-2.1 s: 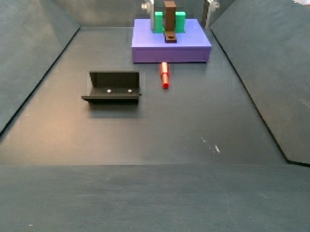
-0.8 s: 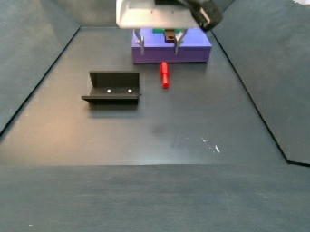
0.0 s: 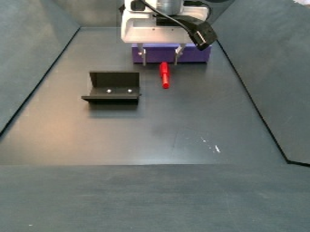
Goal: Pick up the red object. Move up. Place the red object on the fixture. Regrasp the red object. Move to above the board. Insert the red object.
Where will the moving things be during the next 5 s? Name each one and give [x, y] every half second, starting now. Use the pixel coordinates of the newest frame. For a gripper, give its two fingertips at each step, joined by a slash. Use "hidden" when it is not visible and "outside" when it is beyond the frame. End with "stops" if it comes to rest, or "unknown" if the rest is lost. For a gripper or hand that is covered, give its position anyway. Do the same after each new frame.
red peg: [165, 74] [165, 74] [165, 74] [166, 75] [170, 74] [170, 73] [171, 72] [169, 57] [157, 56] [141, 58] [128, 63]
gripper: [144, 63]/[172, 63] [146, 67]/[173, 68] [148, 69]/[176, 69] [157, 69]/[169, 69] [160, 68]/[172, 68] [161, 68]/[174, 68] [161, 66]/[174, 66] [161, 53]/[174, 53] [145, 46]/[160, 46] [131, 48]/[147, 48] [115, 50]/[132, 50]

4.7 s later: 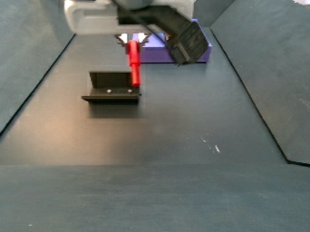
red peg: [134, 62] [124, 64] [117, 66] [112, 72] [105, 72] [108, 71] [112, 71] [114, 72] stops
gripper: [124, 50]/[141, 50] [110, 53]/[127, 53] [107, 53]/[123, 53] [104, 56]/[120, 58] [98, 58]/[114, 60] [101, 59]/[116, 60] [104, 58]/[119, 59] [106, 58]/[121, 59] [108, 63]/[123, 64] [97, 62]/[131, 63] [93, 49]/[129, 55]

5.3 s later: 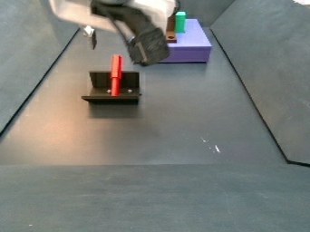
gripper: [93, 45]/[129, 54] [101, 42]/[135, 52] [100, 40]/[135, 49] [95, 40]/[131, 46] [91, 43]/[127, 46] [91, 49]/[128, 51] [95, 51]/[131, 53] [94, 61]/[129, 64] [95, 70]/[130, 72] [98, 73]/[132, 75] [99, 74]/[133, 76]

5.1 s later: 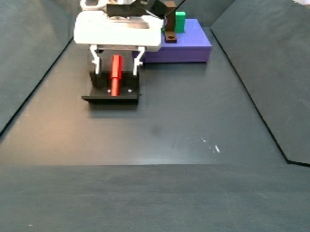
red peg: [116, 74] [116, 74] [117, 74] [117, 74] [117, 74] [118, 74] [112, 42] hidden hidden hidden hidden
gripper: [99, 74]/[133, 76] [99, 73]/[133, 75] [100, 69]/[134, 71] [109, 70]/[124, 70] [109, 70]/[124, 70] [110, 69]/[125, 70] [103, 36]/[120, 37] outside outside outside outside

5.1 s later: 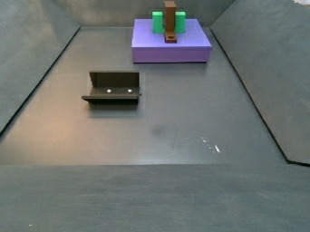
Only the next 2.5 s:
red peg: hidden hidden [170, 3] [171, 13] [172, 19] [171, 26]
gripper: outside outside outside [163, 5]/[176, 6] [164, 13]/[177, 13] [163, 24]/[176, 24]

